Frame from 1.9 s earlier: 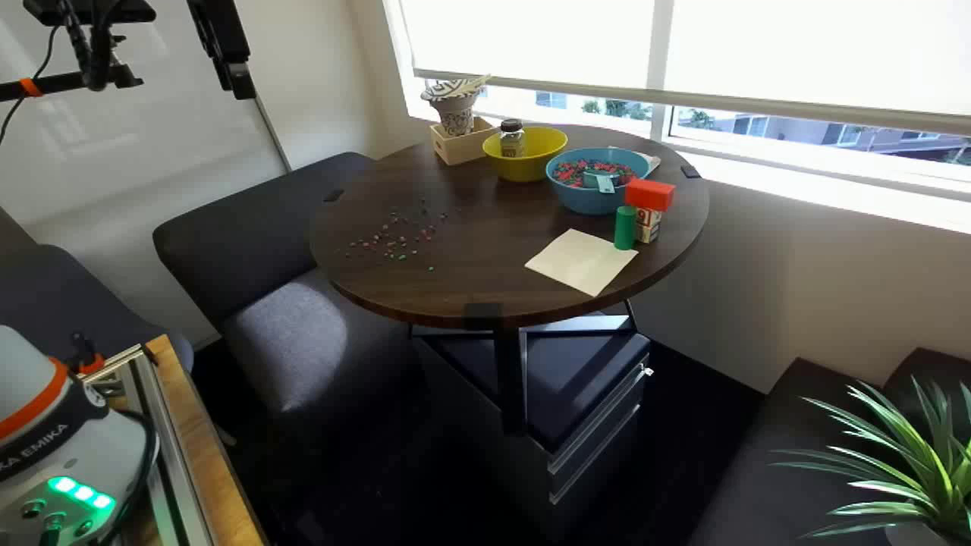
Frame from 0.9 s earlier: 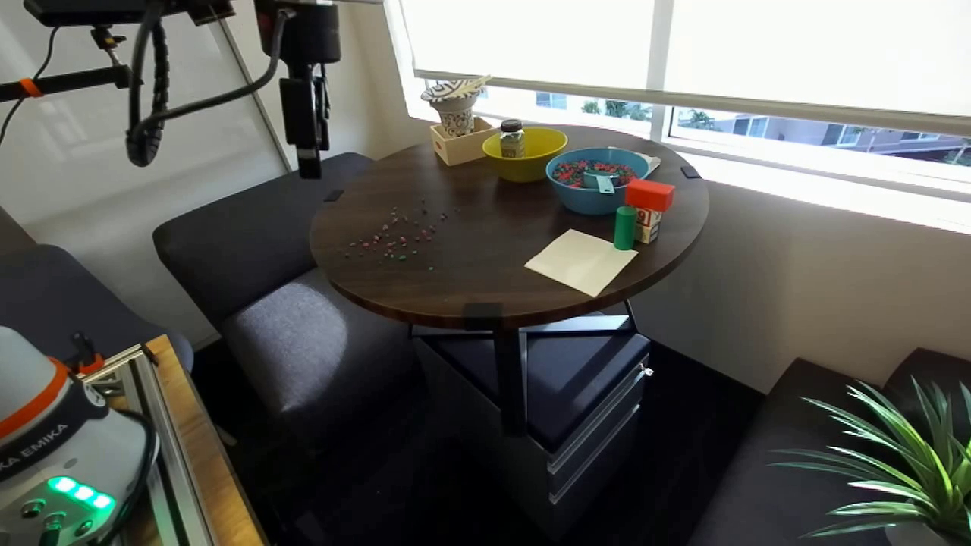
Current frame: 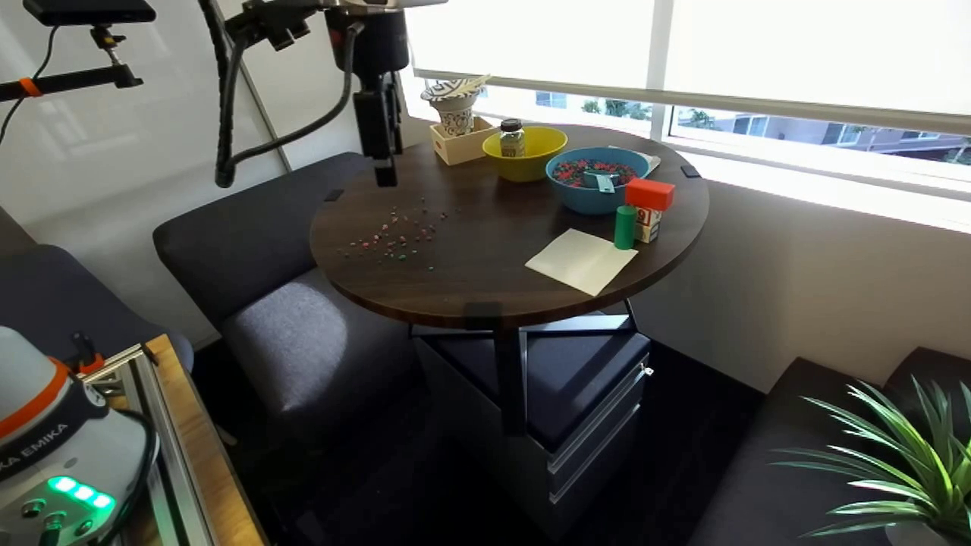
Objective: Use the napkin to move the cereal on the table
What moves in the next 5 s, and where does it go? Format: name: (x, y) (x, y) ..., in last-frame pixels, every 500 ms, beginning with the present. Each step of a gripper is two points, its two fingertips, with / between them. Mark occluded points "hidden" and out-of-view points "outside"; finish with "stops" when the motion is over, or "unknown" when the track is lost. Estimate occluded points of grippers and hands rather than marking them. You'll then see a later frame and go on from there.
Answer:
white paper napkin: (581, 261) (581, 261) (581, 261) (581, 261) (581, 261) (581, 261) (581, 261) (581, 260) (580, 253) (570, 242) (547, 229)
gripper: (388, 187)/(393, 158) (546, 199)/(529, 176) (603, 208)/(572, 189) (585, 204)/(551, 183) (574, 241)/(538, 216) (588, 244)/(551, 220) (594, 271)/(561, 244) (585, 271)/(564, 252) (575, 260)/(573, 257) (564, 248)/(563, 248) (545, 225)/(545, 225)

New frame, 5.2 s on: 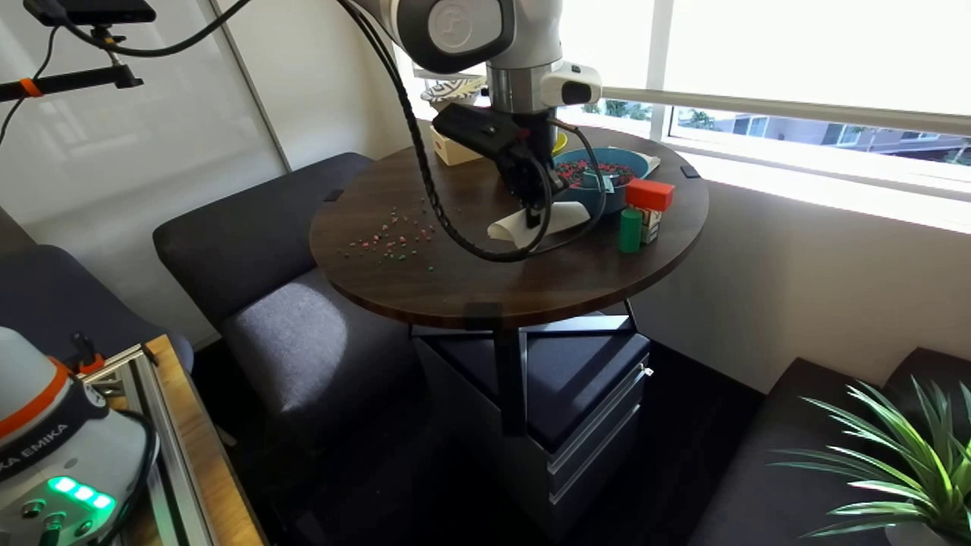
white paper napkin: (537, 224) (510, 230) (485, 243) (461, 257) (446, 267) (441, 273) (435, 279) (437, 281) (439, 279) (436, 271) (432, 263)
gripper: (533, 227)/(532, 227) (504, 233)/(503, 233) (500, 254)/(499, 254) (446, 265)/(446, 264) (433, 283)/(432, 282) (430, 281)/(430, 280) (429, 272)/(429, 272) (442, 288)/(442, 288) (435, 283)/(434, 282) (415, 259)/(414, 259) (418, 254)/(417, 254)

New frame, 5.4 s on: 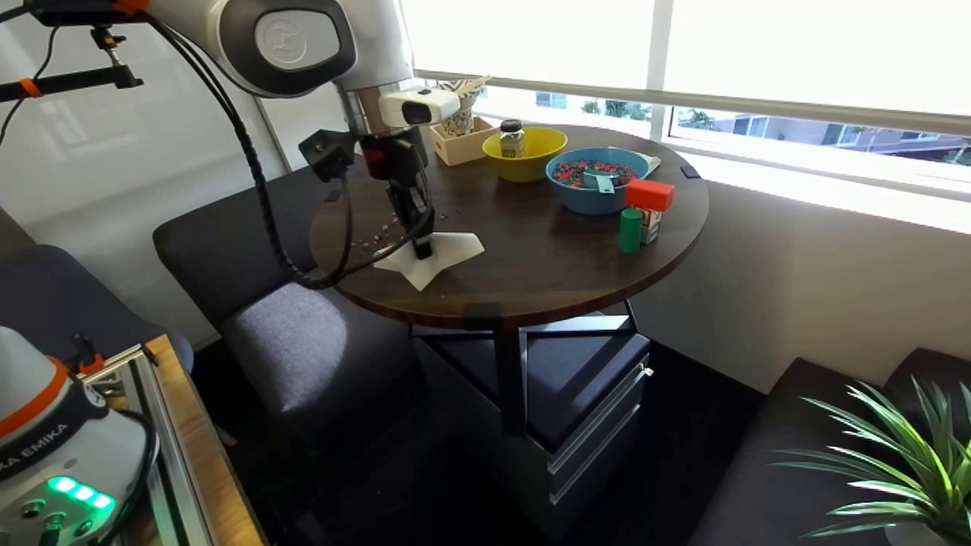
white paper napkin: (429, 256) (432, 272) (435, 288) (425, 272) (413, 253) (403, 243) (406, 228) (410, 213) (426, 200) (454, 189) (474, 196)
gripper: (424, 257)/(424, 256) (429, 271)/(429, 270) (432, 291)/(432, 291) (424, 284)/(424, 284) (416, 256)/(416, 255) (400, 248)/(399, 248) (395, 226)/(394, 226) (407, 214)/(407, 214) (403, 197)/(402, 197) (441, 188)/(441, 188) (476, 201)/(475, 201)

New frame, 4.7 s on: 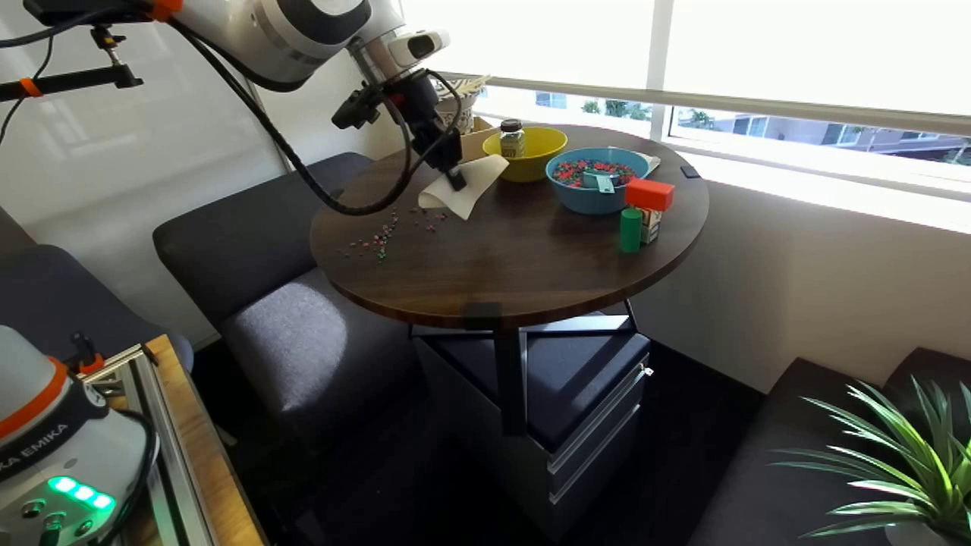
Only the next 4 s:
white paper napkin: (463, 185) (480, 202) (465, 201) (452, 208) (432, 217) (419, 223) (410, 224) (397, 230) (385, 239)
loose colorful cereal pieces: (391, 234) (391, 234) (391, 234) (391, 234) (388, 235) (385, 237) (381, 240) (376, 243) (372, 247)
gripper: (460, 188)/(460, 188) (479, 209)/(478, 209) (465, 205)/(464, 205) (453, 209)/(453, 209) (430, 222)/(429, 222) (421, 226)/(420, 226) (411, 226)/(410, 226) (394, 234)/(393, 234) (380, 245)/(379, 245)

